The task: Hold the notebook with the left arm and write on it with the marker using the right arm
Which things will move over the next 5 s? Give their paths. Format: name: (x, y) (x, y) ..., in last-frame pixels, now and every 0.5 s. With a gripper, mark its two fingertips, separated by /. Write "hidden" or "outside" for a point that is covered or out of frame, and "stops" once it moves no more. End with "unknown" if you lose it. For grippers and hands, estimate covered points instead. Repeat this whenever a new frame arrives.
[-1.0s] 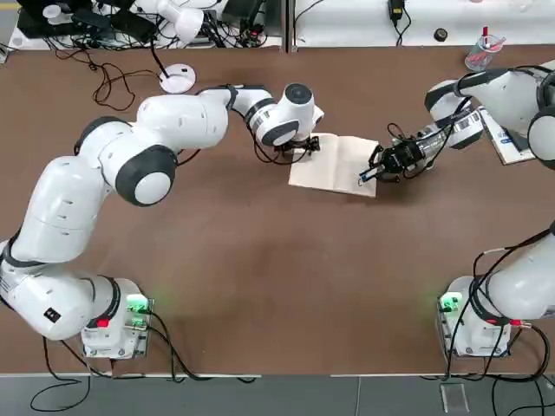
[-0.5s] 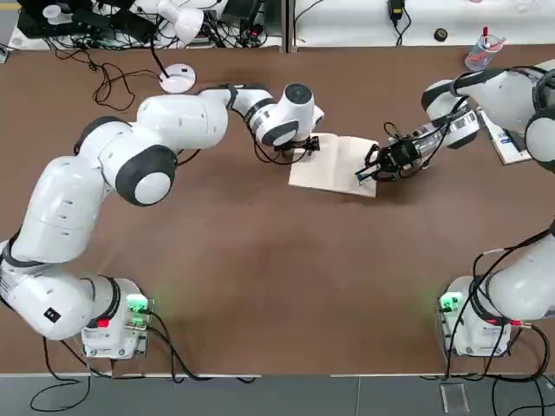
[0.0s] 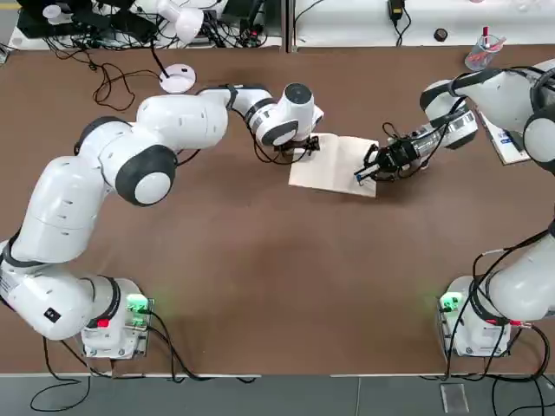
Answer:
white marker with blue end: (358, 177) (359, 174) (366, 167) (387, 156) (415, 147) (435, 140) (442, 137) (441, 138) (435, 142) (430, 146) (428, 148)
left gripper: (308, 151)/(313, 149) (308, 151)/(313, 149) (308, 151)/(313, 149) (307, 150)/(312, 149) (307, 150)/(312, 148) (308, 146)/(313, 144) (303, 125)/(308, 124) (283, 91)/(291, 90) (243, 71)/(261, 71) (203, 51)/(232, 53) (165, 41)/(205, 40)
right gripper: (357, 173)/(361, 179) (359, 170)/(362, 176) (366, 164)/(370, 170) (386, 154)/(391, 161) (415, 148)/(420, 154) (436, 142)/(441, 148) (443, 140)/(448, 145) (443, 140)/(449, 145) (444, 140)/(454, 144) (445, 140)/(459, 143) (445, 130)/(461, 132)

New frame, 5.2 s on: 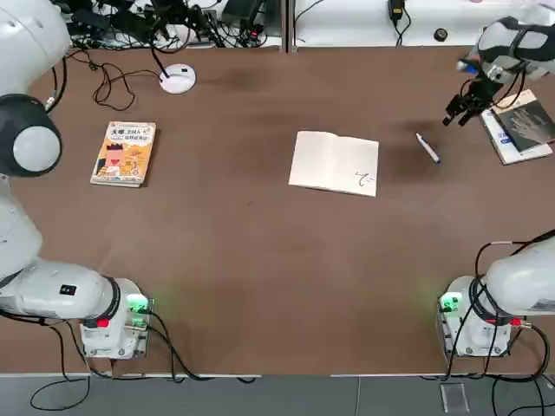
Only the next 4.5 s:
left gripper: (151, 39)/(195, 36) (123, 36)/(173, 35) (94, 36)/(146, 36) (74, 43)/(122, 41) (65, 50)/(110, 47) (64, 54)/(106, 53) (63, 58)/(102, 59) stops
right gripper: (445, 124)/(461, 125) (456, 100)/(479, 97) (468, 69)/(499, 68) (477, 36)/(515, 35) (484, 20)/(525, 21) stops

